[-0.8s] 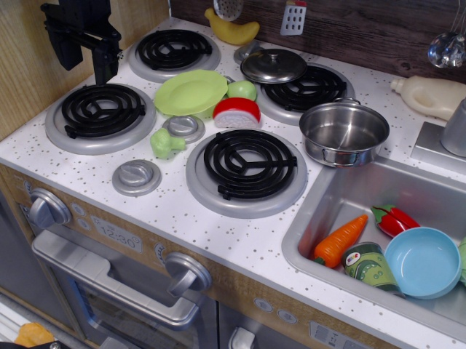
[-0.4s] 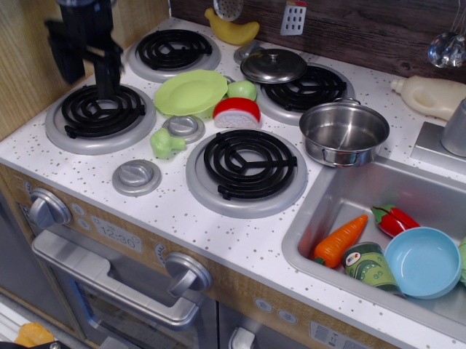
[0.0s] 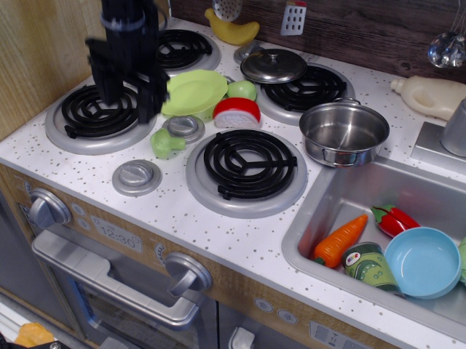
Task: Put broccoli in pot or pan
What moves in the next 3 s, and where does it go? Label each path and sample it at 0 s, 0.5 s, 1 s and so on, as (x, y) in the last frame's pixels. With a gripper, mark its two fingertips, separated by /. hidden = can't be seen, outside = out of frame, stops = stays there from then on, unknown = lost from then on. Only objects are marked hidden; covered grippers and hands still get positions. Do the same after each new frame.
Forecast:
green toy broccoli: (166, 144) (164, 144) (162, 145) (166, 136) (212, 104) (284, 98) (324, 121)
black robot gripper: (110, 103)/(146, 122) (124, 117)/(157, 136) (139, 131)/(167, 149) (155, 133)/(182, 151) (198, 102)/(231, 117) (267, 99)/(303, 108) (304, 117)/(342, 122)

